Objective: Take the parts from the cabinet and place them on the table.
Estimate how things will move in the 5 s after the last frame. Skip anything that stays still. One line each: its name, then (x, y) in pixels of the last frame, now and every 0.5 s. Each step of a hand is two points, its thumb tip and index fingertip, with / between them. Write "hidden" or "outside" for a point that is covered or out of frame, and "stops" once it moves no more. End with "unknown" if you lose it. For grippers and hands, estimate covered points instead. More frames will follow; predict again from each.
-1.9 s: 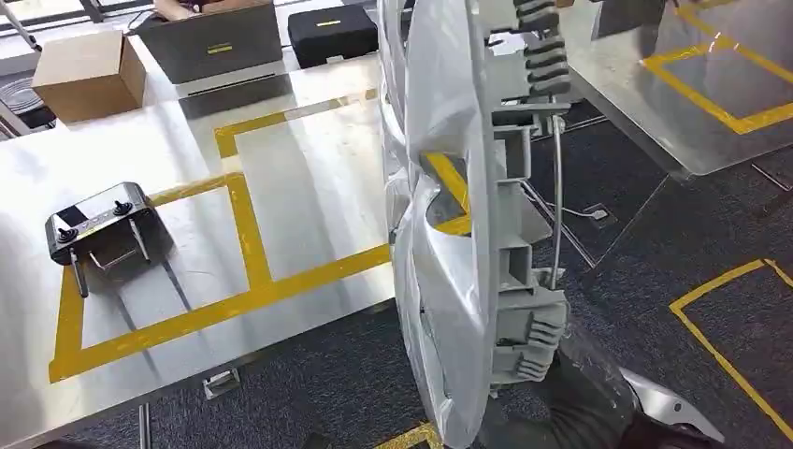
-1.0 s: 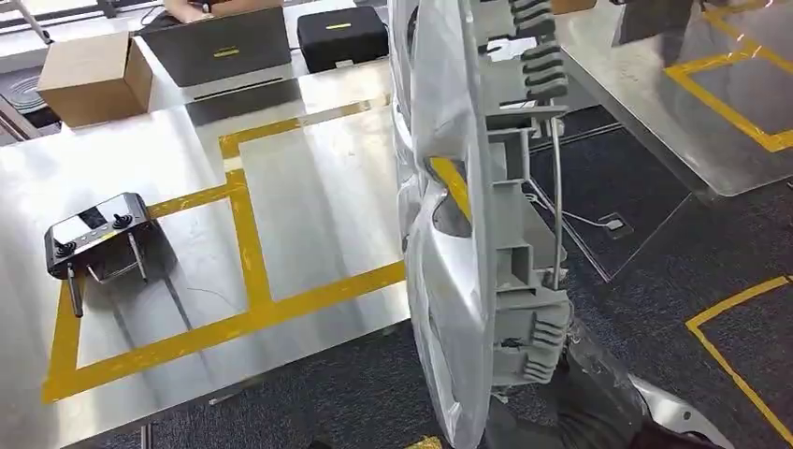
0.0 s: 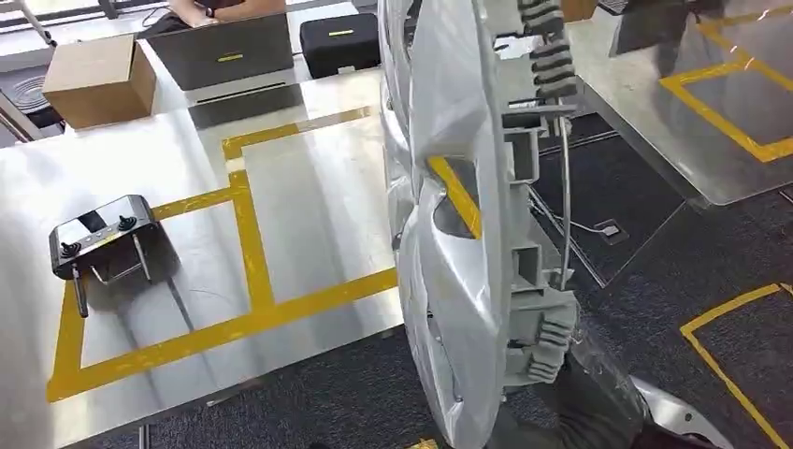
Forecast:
silver plastic hubcap: (465, 180) (454, 177) (454, 164) (445, 147) (421, 123) (384, 112) (372, 132) (367, 159) (343, 169) (344, 159) (353, 165)
right robot hand: (489, 411)/(545, 324) (478, 399)/(528, 316) (476, 381)/(517, 305) (463, 345)/(497, 279) (433, 282)/(464, 234) (388, 226)/(413, 191) (366, 215)/(389, 186) (351, 222)/(371, 193) (324, 227)/(340, 205) (331, 241)/(335, 208) (339, 246)/(339, 213)

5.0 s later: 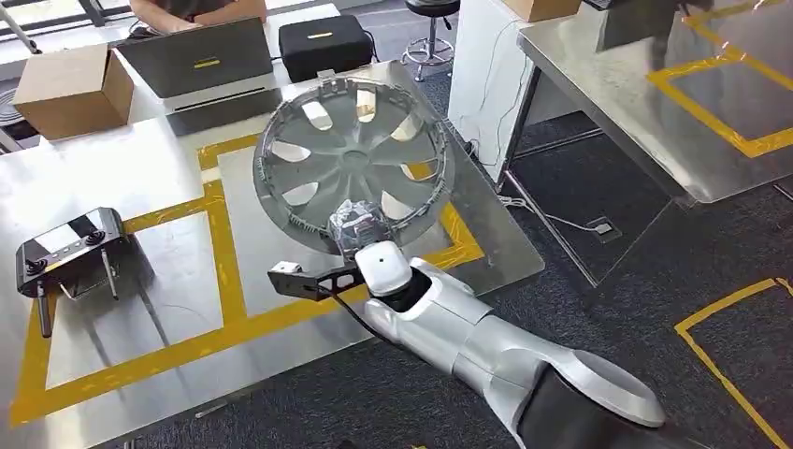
silver plastic hubcap: (353, 165) (357, 196) (359, 208) (359, 211) (362, 210) (366, 208) (370, 206) (356, 195) (351, 175) (358, 149) (359, 128)
right robot hand: (339, 246)/(339, 213) (337, 251)/(336, 212) (333, 250)/(337, 197) (326, 197)/(348, 148) (441, 216)/(430, 108) (586, 256)/(529, 72) (732, 296)/(628, 37) (769, 324)/(651, 45) (779, 355)/(667, 69) (784, 378)/(686, 92) (780, 376)/(678, 100)

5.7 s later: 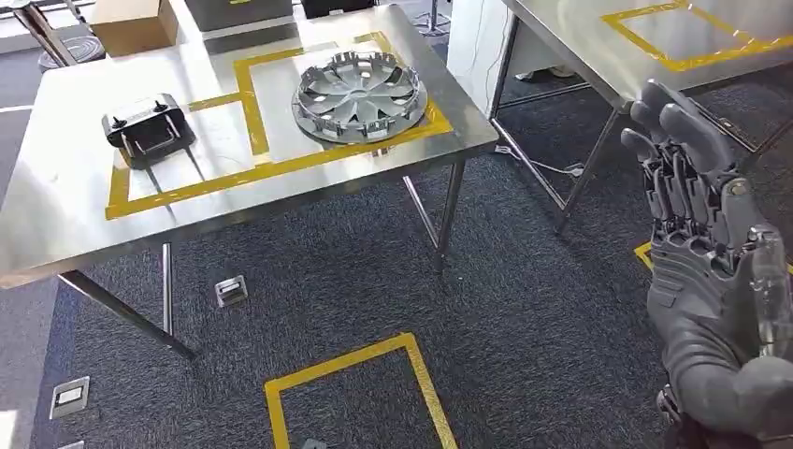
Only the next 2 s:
silver plastic hubcap: (359, 98) (384, 79) (379, 66) (400, 50) (395, 36)
right robot hand: (774, 375)/(668, 112) (778, 385)/(677, 120) (771, 362)/(664, 115) (774, 360)/(669, 118) (761, 353)/(656, 116)

